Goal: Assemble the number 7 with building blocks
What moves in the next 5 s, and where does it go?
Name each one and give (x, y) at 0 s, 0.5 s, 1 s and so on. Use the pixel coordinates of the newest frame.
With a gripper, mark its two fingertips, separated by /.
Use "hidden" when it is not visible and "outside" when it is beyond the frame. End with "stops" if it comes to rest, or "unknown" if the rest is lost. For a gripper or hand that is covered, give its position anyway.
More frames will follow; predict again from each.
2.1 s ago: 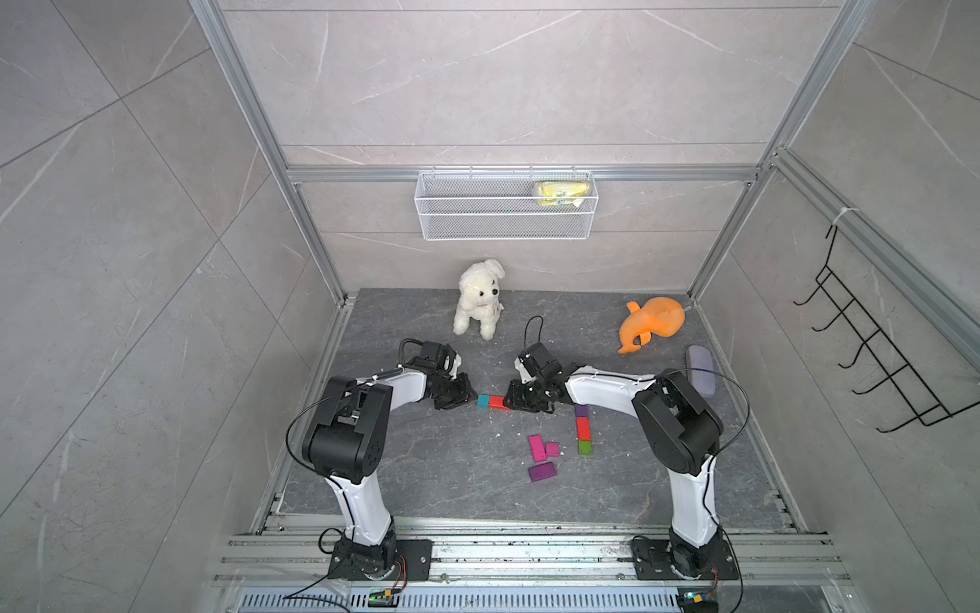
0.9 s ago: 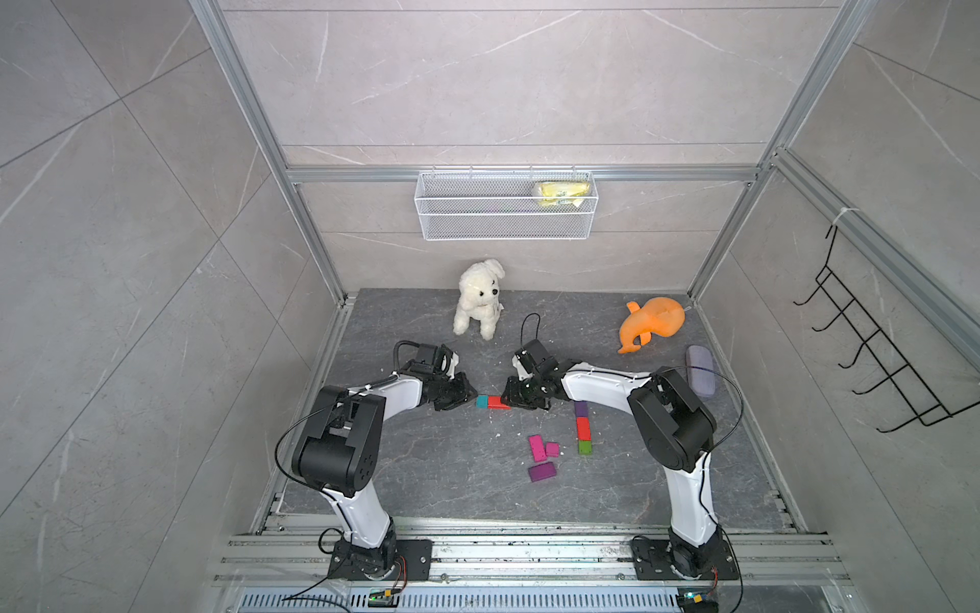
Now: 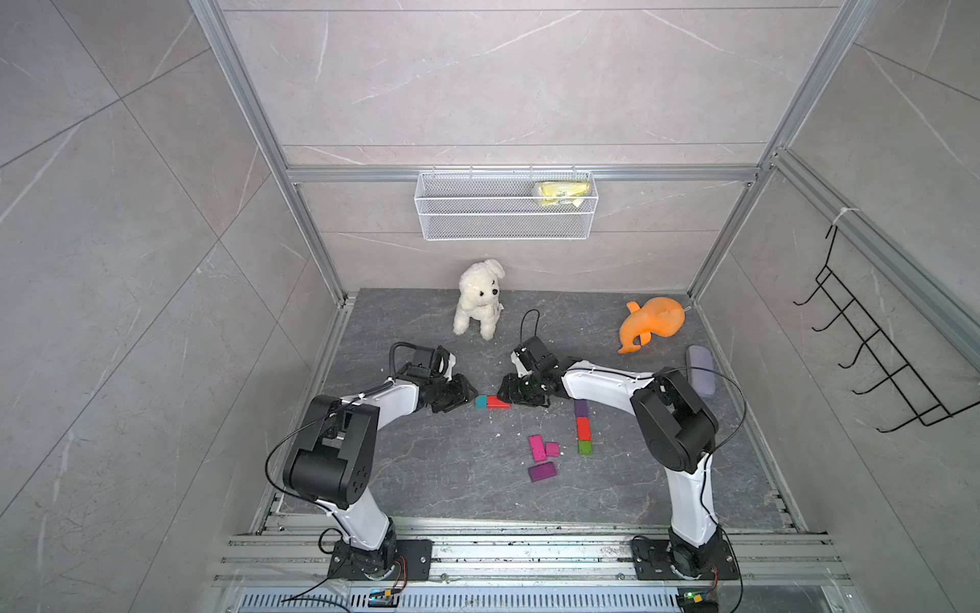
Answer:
long magenta block: (537, 447) (537, 447) (537, 447) (538, 448) (536, 446) (516, 433) (504, 429) stops
robot's left gripper: (467, 399)/(477, 394) (455, 404)/(480, 396) (448, 413)/(479, 404) (446, 415)/(478, 406) (444, 416)/(476, 407) (442, 417)/(475, 407) (441, 419)/(474, 410) stops
robot's right gripper: (497, 397)/(512, 399) (516, 408)/(534, 406) (525, 437)/(543, 432) (529, 445)/(545, 440) (532, 449)/(542, 446) (505, 426)/(515, 424) (496, 429)/(507, 427) stops

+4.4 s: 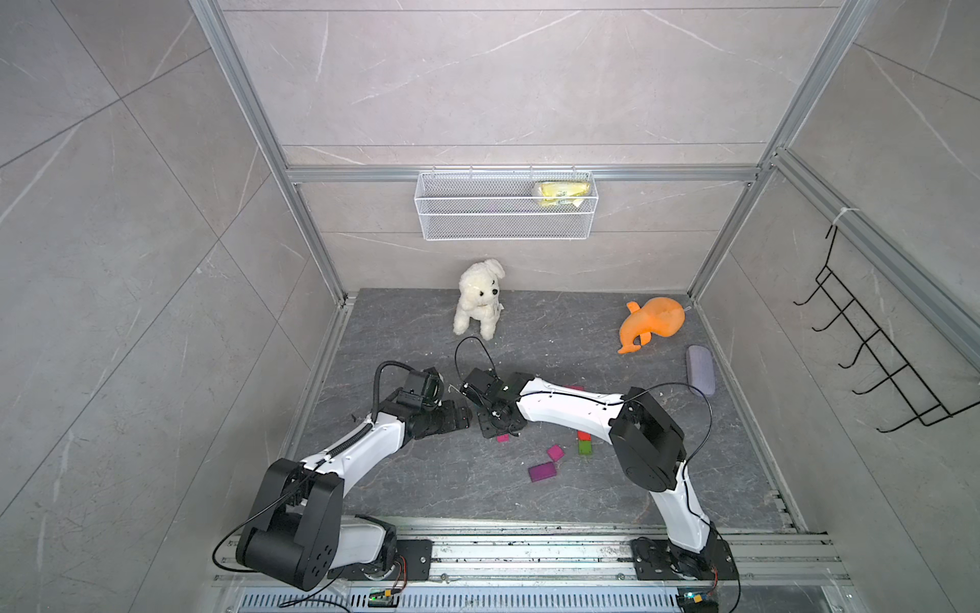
robot's right gripper: (490, 428)/(506, 423) (492, 431)/(505, 427) (499, 424)/(511, 422) (495, 423)/(511, 421) (497, 419)/(527, 412) (504, 430)/(521, 418) (506, 440)/(517, 430) stops

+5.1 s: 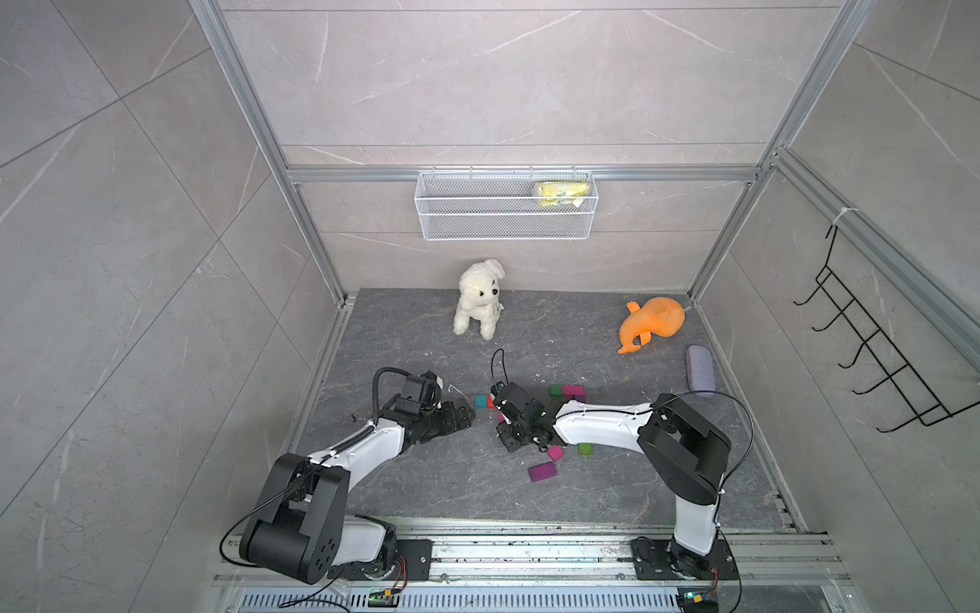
robot's left gripper: (443, 426)/(474, 415) (443, 427)/(474, 416) (444, 427)/(474, 416) (444, 427)/(474, 415) (445, 425)/(475, 414) (451, 425)/(479, 414) (461, 425)/(486, 418) (496, 441)/(521, 459) (518, 451)/(537, 481) (535, 458)/(549, 485) (536, 463)/(545, 483)
robot's right gripper: (503, 434)/(513, 428) (503, 434)/(513, 428) (501, 432)/(511, 427) (497, 433)/(513, 424) (507, 412)/(531, 401) (534, 434)/(558, 426) (548, 445)/(575, 441) (557, 407)/(596, 406) (600, 379)/(642, 387) (636, 383)/(676, 400) (634, 389)/(673, 406)

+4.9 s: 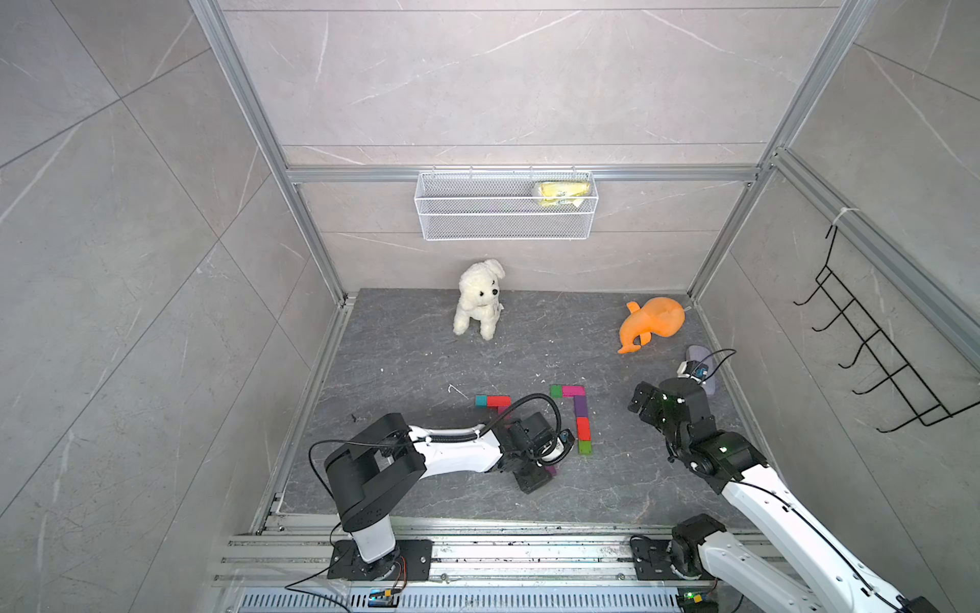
long purple block: (542, 472) hidden hidden hidden hidden hidden hidden hidden hidden hidden (498, 441)
robot's left gripper: (534, 463)/(545, 484) (539, 462)/(546, 478) (540, 463)/(545, 474) (537, 461)/(543, 472) (531, 457)/(538, 466) (513, 449)/(522, 456) (496, 446)/(507, 450) (493, 442)/(504, 445) (488, 441)/(513, 445) (449, 412)/(489, 409) (428, 421)/(464, 412)
robot's right gripper: (638, 387)/(677, 405) (633, 390)/(671, 407) (637, 390)/(676, 408) (630, 393)/(668, 410) (627, 395)/(664, 410) (619, 396)/(652, 407) (614, 396)/(645, 406) (608, 398)/(637, 407) (602, 399)/(630, 406) (562, 401)/(587, 403) (510, 423)/(534, 420)

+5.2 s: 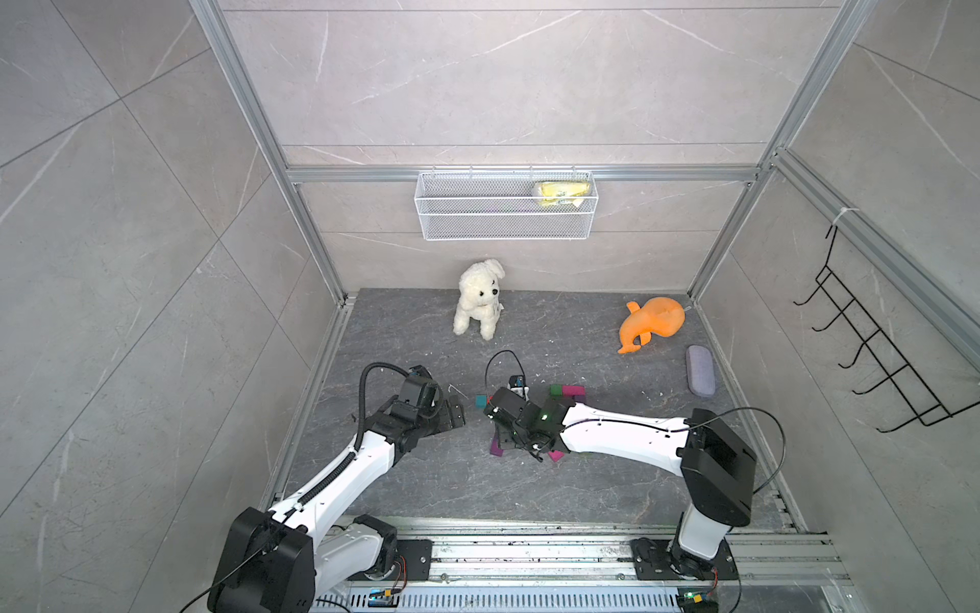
robot's right gripper: (500, 431)/(524, 429) (492, 444)/(515, 442) stops

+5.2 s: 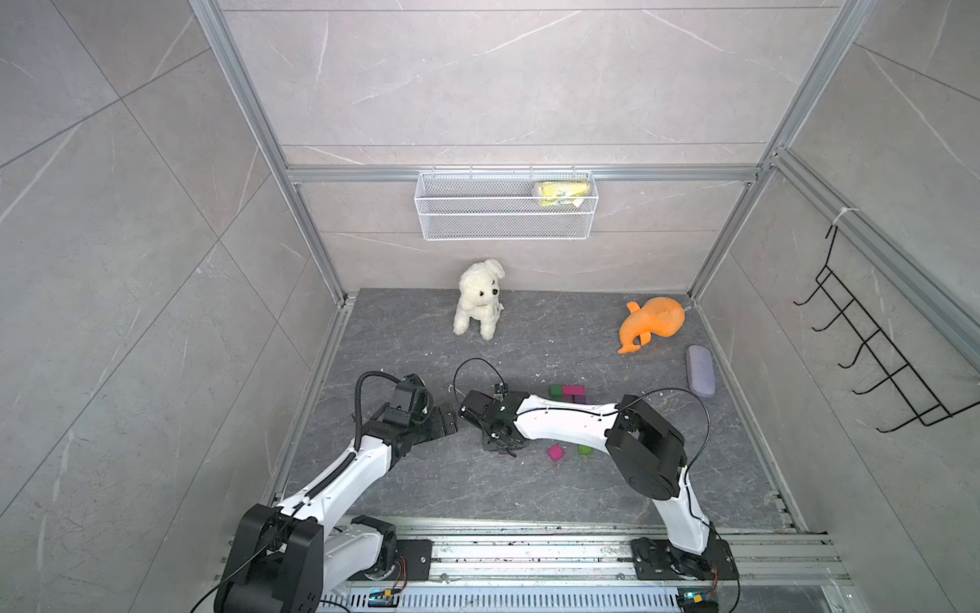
robot's left gripper: (421, 427)/(455, 417) (421, 428)/(455, 418) (424, 427)/(458, 418) (475, 424)/(507, 439) (519, 430)/(545, 458) (535, 431)/(556, 456) (543, 439)/(561, 461) (545, 444)/(561, 463) (551, 447)/(561, 459) (543, 448)/(552, 456) (511, 451)/(523, 455)
robot's right gripper: (497, 440)/(512, 438) (496, 438)/(513, 437) (501, 419)/(529, 416) (563, 411)/(601, 416) (622, 390)/(664, 406) (632, 390)/(672, 411) (632, 390)/(669, 411) (632, 393)/(669, 414) (631, 395)/(667, 416) (617, 395)/(653, 412) (593, 397)/(626, 406)

